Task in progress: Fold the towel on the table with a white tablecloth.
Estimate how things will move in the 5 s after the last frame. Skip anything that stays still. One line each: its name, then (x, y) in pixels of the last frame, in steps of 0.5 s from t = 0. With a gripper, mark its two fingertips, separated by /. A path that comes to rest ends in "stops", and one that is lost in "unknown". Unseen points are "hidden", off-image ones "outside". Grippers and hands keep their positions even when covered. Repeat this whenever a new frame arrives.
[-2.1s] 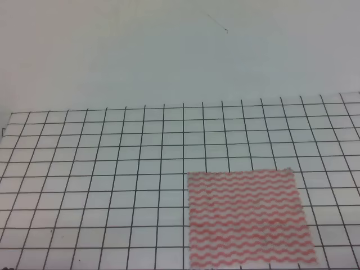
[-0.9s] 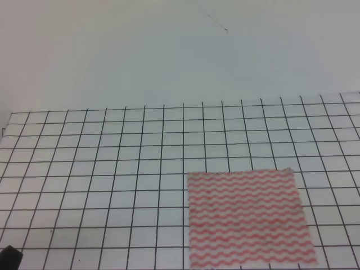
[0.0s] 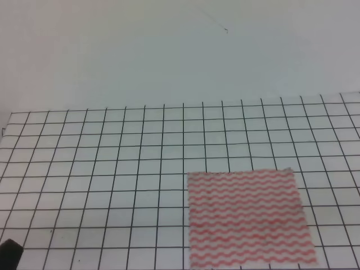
pink and white wavy striped towel: (247, 218) (247, 218) (247, 218) (247, 218) (247, 218) (247, 218) (247, 218) (244, 218) (242, 217) (242, 217) (237, 216)
robot's left gripper: outside (36, 211)/(36, 211) (103, 195)/(108, 195) (115, 198)/(129, 196) (115, 192)/(130, 192) (141, 205)/(158, 207) (146, 208)/(163, 209) (146, 207)/(163, 207) (147, 207)/(164, 208) (150, 214)/(167, 214) (151, 213)/(168, 213)
robot's right gripper: outside outside (343, 219)/(359, 213) (320, 246)/(340, 241) (306, 255)/(326, 253) (309, 258)/(330, 257) (310, 258)/(331, 257) (302, 261)/(322, 260) (294, 252)/(313, 250) (299, 256)/(321, 251) (289, 257)/(310, 253)

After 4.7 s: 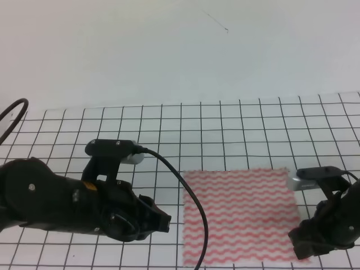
pink and white wavy striped towel: (242, 217) (233, 216) (232, 205) (229, 200) (228, 202) stops
robot's left gripper: (150, 213)/(167, 214) (152, 213)/(169, 213) (151, 211)/(168, 212) (149, 211)/(165, 213) (147, 214)/(163, 217) (146, 214)/(159, 221) (188, 228)/(209, 246) (212, 235)/(233, 254) (217, 246)/(220, 250) (213, 235)/(231, 253) (217, 238)/(237, 263)
robot's right gripper: (296, 256)/(320, 252) (283, 254)/(300, 250) (279, 227)/(282, 226) (282, 191)/(283, 191) (267, 181)/(282, 178) (256, 192)/(269, 172) (265, 186)/(281, 166) (278, 183)/(296, 164) (279, 185)/(297, 166) stops

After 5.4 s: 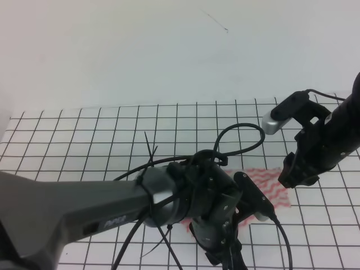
pink and white wavy striped towel: (228, 202) (228, 202) (229, 201) (229, 201) (229, 201) (229, 201) (229, 201) (231, 195) (232, 190) (232, 188) (232, 187)
robot's left gripper: (219, 250)/(229, 262) (213, 233)/(213, 233) (204, 202)/(204, 202) (204, 204)/(204, 204) (204, 215)/(214, 227) (207, 218)/(224, 240) (209, 223)/(222, 241) (217, 209)/(217, 209) (205, 175)/(205, 175) (196, 163)/(196, 163) (179, 153)/(197, 172)
robot's right gripper: (280, 186)/(298, 167) (280, 186)/(298, 167) (281, 185)/(300, 166) (290, 181)/(309, 162) (295, 180)/(315, 161) (304, 180)/(326, 161) (306, 180)/(328, 160) (305, 179)/(328, 160) (301, 173)/(324, 154) (299, 170)/(322, 152) (298, 170)/(321, 152)

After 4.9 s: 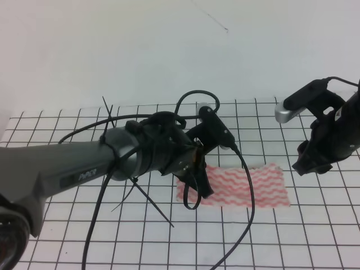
robot's left gripper: (186, 158)/(198, 170) (161, 128)/(185, 153) (161, 116)/(164, 118) (165, 135)/(165, 135) (172, 146)/(172, 146) (169, 147)/(169, 147) (150, 136)/(150, 136) (139, 139)/(139, 139) (136, 142)/(136, 142) (113, 133)/(113, 133) (97, 129)/(97, 129)
robot's right gripper: (298, 170)/(321, 152) (296, 170)/(319, 152) (280, 175)/(303, 161) (270, 163)/(286, 145) (269, 173)/(277, 151) (274, 167)/(275, 163) (268, 160)/(271, 147) (268, 166)/(271, 146) (249, 176)/(263, 155) (198, 202)/(207, 180) (188, 217)/(198, 196)

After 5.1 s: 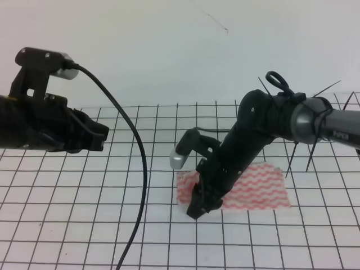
robot's left gripper: (97, 129)/(97, 129) (97, 129)/(97, 129) (97, 131)/(97, 131) (98, 131)/(98, 131) (97, 130)/(97, 130) (97, 130)/(97, 130) (99, 132)/(99, 132) (105, 131)/(105, 131) (96, 131)/(96, 131) (95, 130)/(95, 130) (94, 128)/(94, 128)
robot's right gripper: (188, 221)/(196, 201) (204, 190)/(213, 170) (257, 164)/(262, 144) (260, 171)/(260, 151) (266, 178)/(267, 163) (270, 170)/(270, 168) (275, 166)/(275, 165) (218, 172)/(220, 162) (192, 205)/(195, 192) (191, 206)/(193, 199) (193, 200)/(193, 199)

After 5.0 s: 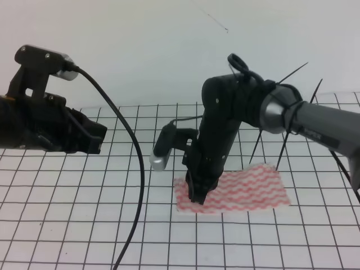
robot's left gripper: (94, 128)/(94, 128) (94, 128)/(94, 128) (95, 128)/(95, 128) (95, 127)/(95, 127) (103, 131)/(103, 131) (145, 155)/(145, 156) (173, 183)/(184, 189) (179, 196)/(199, 208) (188, 216)/(198, 222) (198, 204)/(198, 204) (197, 191)/(197, 191)
robot's right gripper: (193, 200)/(193, 199) (192, 205)/(195, 192) (191, 210)/(195, 195) (192, 197)/(192, 196) (201, 191)/(202, 187) (243, 141)/(248, 135) (296, 125)/(300, 122) (296, 166)/(307, 160) (297, 171)/(308, 164) (295, 168)/(306, 161) (289, 172)/(304, 167)

